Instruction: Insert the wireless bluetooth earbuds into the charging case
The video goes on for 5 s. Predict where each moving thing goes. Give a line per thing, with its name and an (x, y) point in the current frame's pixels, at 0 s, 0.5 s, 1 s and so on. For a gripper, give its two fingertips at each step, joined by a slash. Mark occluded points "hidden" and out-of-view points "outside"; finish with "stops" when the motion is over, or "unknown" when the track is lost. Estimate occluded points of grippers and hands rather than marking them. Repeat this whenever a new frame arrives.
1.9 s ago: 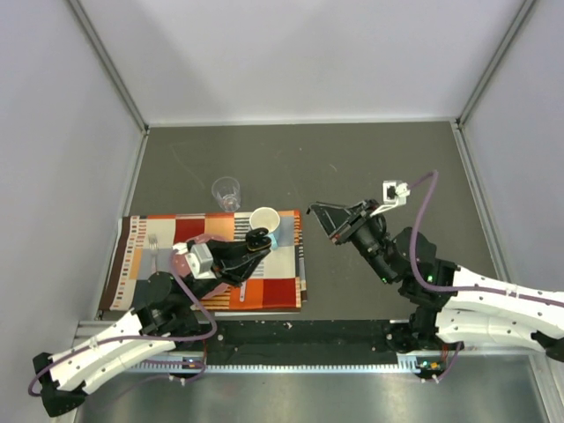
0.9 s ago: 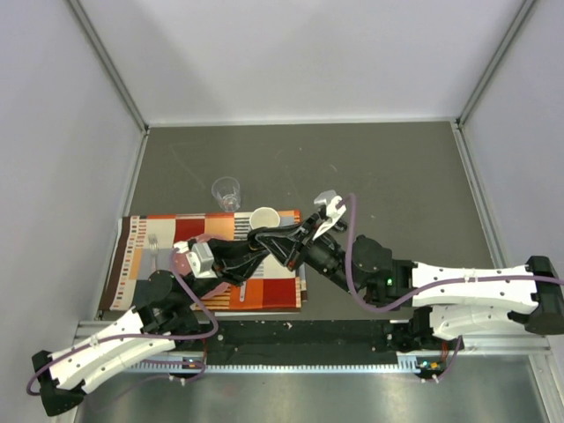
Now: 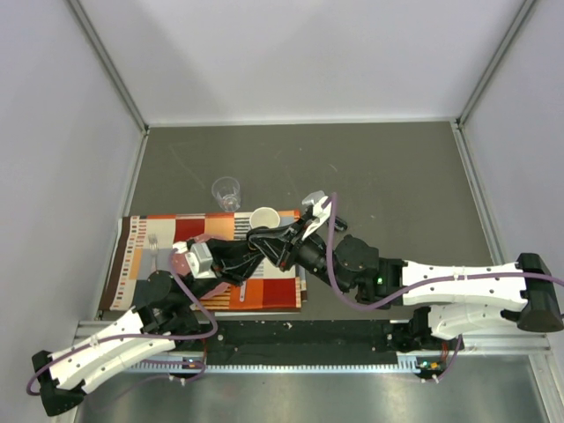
robot's right gripper: (253, 235)/(255, 233) (253, 235)/(255, 233) (250, 234)/(253, 233) (249, 236)/(254, 232) (246, 240)/(255, 233) (252, 236)/(256, 233) (250, 235)/(254, 232) (244, 233)/(255, 226) (269, 227)/(288, 214) (294, 206)/(321, 208) (286, 219)/(307, 221)

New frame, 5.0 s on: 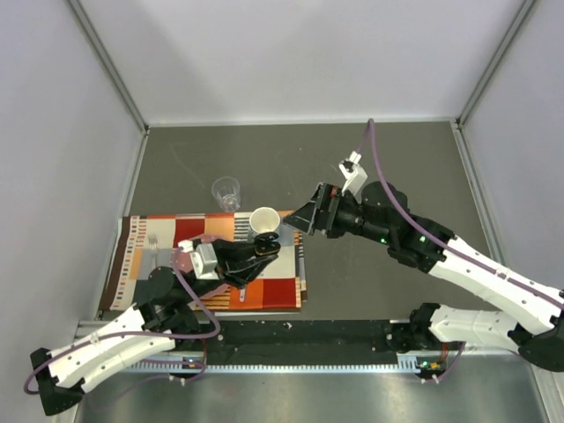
black charging case: (267, 243) (274, 248) (274, 248) (274, 249) (280, 245) (300, 237) (323, 238) (344, 243) (346, 247) (343, 246) (339, 250)
robot's left gripper: (273, 245)/(277, 253) (279, 249)/(283, 258) (280, 249)/(283, 258) (279, 247)/(282, 255) (276, 239)/(280, 245) (299, 239)/(304, 244) (323, 242)/(328, 246) (345, 248)/(350, 250) (349, 254)/(355, 254) (344, 250)/(349, 250) (340, 256)/(345, 255)
robot's right gripper: (284, 219)/(305, 221) (275, 230)/(296, 229) (270, 231)/(291, 230) (272, 238)/(291, 237) (294, 235)/(314, 239) (340, 220)/(363, 232) (367, 204)/(389, 216) (366, 214)/(388, 224) (367, 218)/(389, 228) (371, 220)/(392, 229) (374, 220)/(395, 229)

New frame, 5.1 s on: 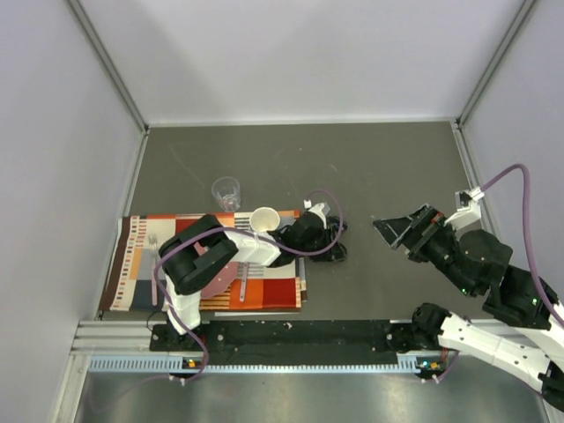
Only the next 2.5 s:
robot's left gripper: (339, 255)/(344, 255) (335, 252)/(344, 252) (327, 250)/(341, 250) (321, 242)/(338, 244) (289, 204)/(317, 211) (244, 203)/(274, 205)
robot's right gripper: (374, 220)/(395, 230) (374, 220)/(395, 229) (376, 221)/(397, 230) (377, 221)/(397, 231) (372, 225)/(394, 234) (362, 217)/(392, 226)

